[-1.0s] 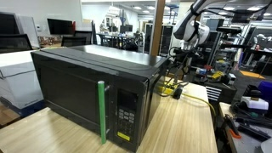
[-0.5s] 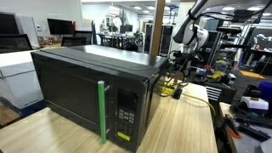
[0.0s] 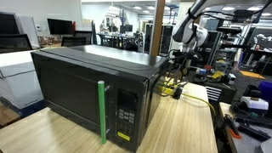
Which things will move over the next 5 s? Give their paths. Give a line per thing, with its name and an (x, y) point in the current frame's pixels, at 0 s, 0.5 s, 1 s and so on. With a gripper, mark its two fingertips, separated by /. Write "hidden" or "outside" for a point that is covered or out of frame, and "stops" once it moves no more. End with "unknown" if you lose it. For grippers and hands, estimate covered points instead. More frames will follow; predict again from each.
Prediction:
gripper: (180, 82)/(169, 78) (177, 82)/(173, 81) (178, 82)/(174, 81) (178, 82)/(174, 81) (178, 82)/(174, 81) (178, 83)/(174, 81) (177, 84)/(174, 83) (178, 88)/(171, 86) (179, 88)/(167, 85) (180, 83)/(167, 81) (182, 74)/(169, 74)

